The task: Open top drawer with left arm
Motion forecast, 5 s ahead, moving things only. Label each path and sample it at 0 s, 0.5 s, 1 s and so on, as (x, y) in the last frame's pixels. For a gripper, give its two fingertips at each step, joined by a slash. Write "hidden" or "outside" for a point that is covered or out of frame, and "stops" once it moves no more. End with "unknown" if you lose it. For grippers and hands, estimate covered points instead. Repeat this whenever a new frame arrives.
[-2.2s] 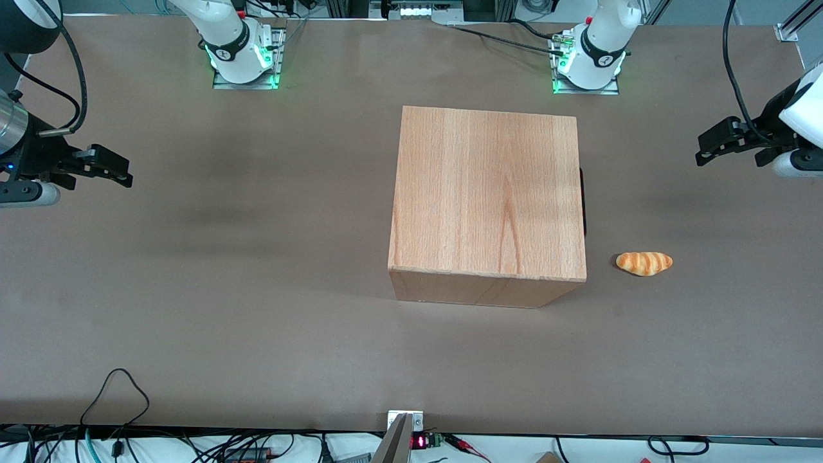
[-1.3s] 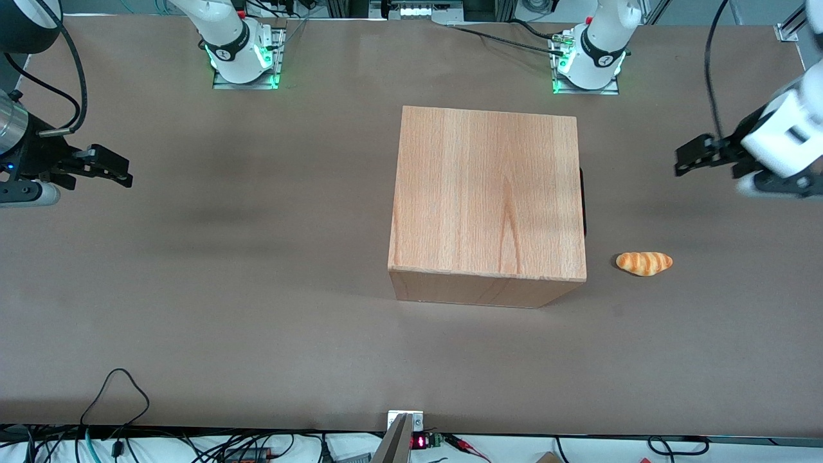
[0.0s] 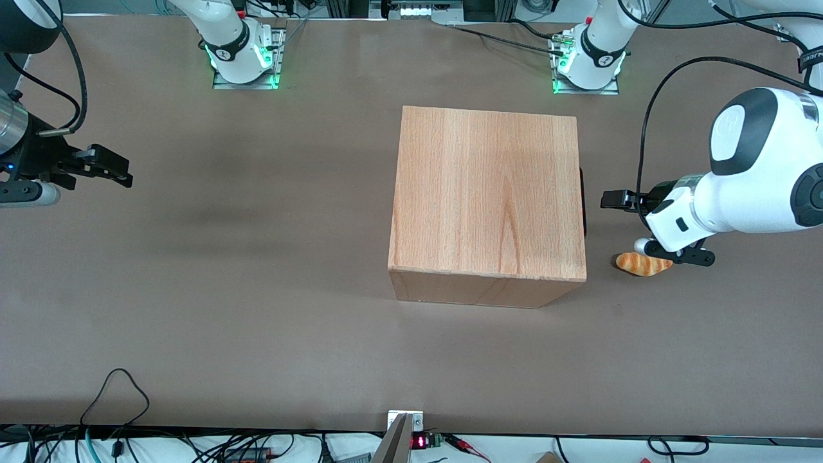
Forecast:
wooden drawer with black handle: (502, 206) (502, 206) (502, 206) (502, 206) (502, 206) (505, 206) (511, 207) (532, 208) (555, 210) (574, 212) (592, 213)
gripper: (604, 203)/(643, 211) (592, 204)/(629, 212) (584, 207)/(620, 214) (580, 208)/(615, 215) (578, 210)/(612, 217) (575, 215)/(609, 221) (582, 217)/(615, 222) (606, 223)/(638, 225) (625, 227)/(656, 226) (642, 230)/(672, 228) (660, 233)/(688, 228)

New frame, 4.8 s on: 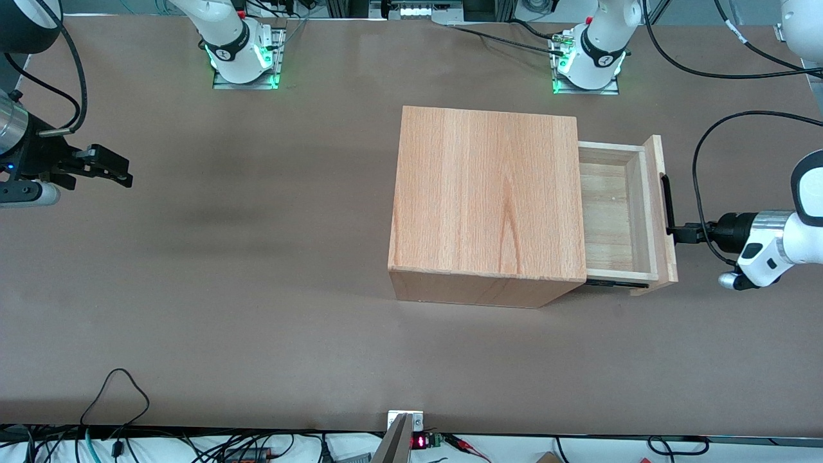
wooden drawer with black handle: (588, 212) (598, 213) (607, 213) (614, 214) (621, 215) stops
gripper: (656, 232)/(684, 228) (666, 234)/(694, 229) (679, 238)/(707, 233) (686, 239)/(714, 233) (693, 239)/(721, 233) (699, 241)/(727, 234) (697, 241)/(725, 235) (701, 242)/(729, 238) (703, 243)/(733, 240) (716, 244)/(747, 241) (732, 243)/(765, 242)

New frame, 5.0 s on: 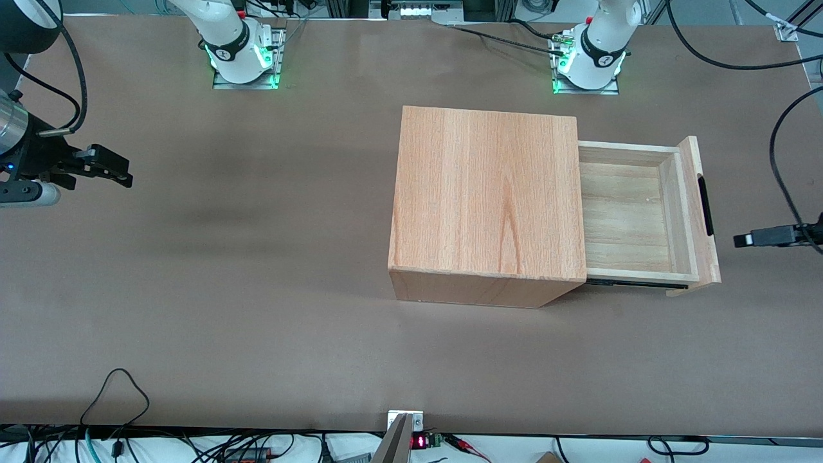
gripper: (734, 242)/(767, 241) (740, 222)/(780, 226) (692, 202)/(739, 207) (693, 178)/(743, 182) (685, 156)/(737, 158) (689, 149)/(742, 150) (688, 150)/(740, 151) (681, 158)/(732, 160) (677, 168)/(728, 170) (666, 167)/(717, 171) (659, 167)/(710, 171)

